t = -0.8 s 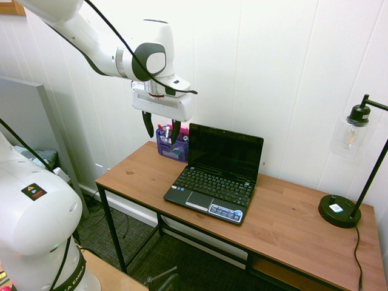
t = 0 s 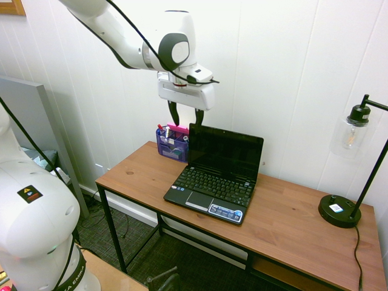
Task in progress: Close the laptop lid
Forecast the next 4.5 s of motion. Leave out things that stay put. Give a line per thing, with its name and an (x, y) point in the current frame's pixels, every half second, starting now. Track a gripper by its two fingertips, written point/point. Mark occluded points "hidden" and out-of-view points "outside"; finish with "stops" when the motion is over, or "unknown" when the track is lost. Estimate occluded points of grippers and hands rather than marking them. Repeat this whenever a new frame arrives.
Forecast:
black laptop: (216, 173) (216, 173) (216, 173) (216, 173) (216, 173) (215, 174) (215, 175) (214, 178) (212, 186) (210, 192)
gripper: (196, 131)/(178, 125) (223, 125)/(206, 118) (229, 124)/(213, 116) (231, 130)/(215, 122) (228, 131)/(218, 125) (225, 132)/(221, 130) (220, 136)/(219, 136) (215, 143)/(215, 143) (206, 160)/(206, 160) (199, 176)/(199, 176)

